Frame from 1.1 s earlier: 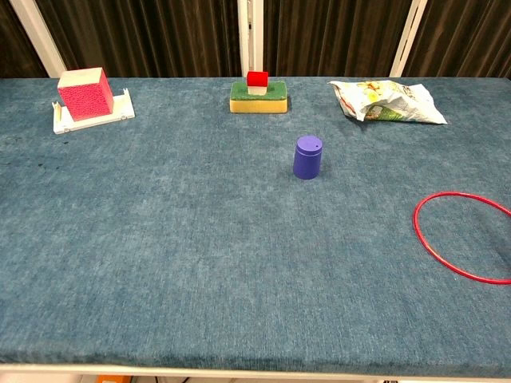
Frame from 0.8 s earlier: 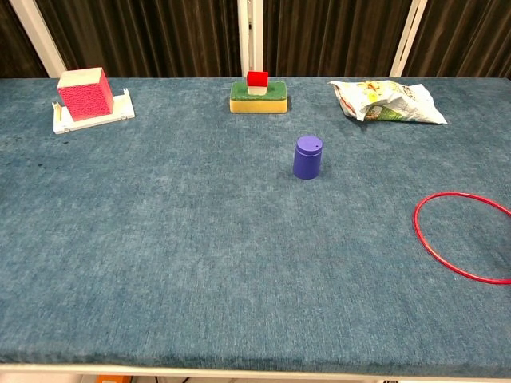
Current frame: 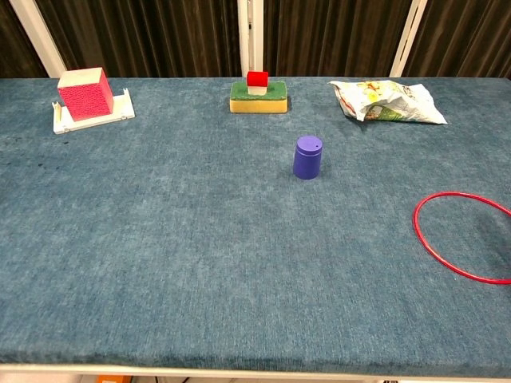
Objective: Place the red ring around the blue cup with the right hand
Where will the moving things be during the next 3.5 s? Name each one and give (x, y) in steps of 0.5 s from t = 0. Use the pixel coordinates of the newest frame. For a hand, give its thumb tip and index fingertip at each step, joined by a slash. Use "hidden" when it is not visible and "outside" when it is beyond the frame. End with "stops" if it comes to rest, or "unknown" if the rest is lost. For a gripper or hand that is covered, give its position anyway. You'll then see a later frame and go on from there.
red ring: (476, 237) (476, 237) (473, 235) (478, 223) (474, 184) (440, 116) (331, 140) (328, 173)
right robot hand: outside (509, 257)/(491, 210) (509, 253)/(485, 216) (509, 232)/(492, 217) (509, 191)/(503, 177) (488, 122)/(477, 109) (375, 143)/(370, 139) (384, 172)/(350, 104)

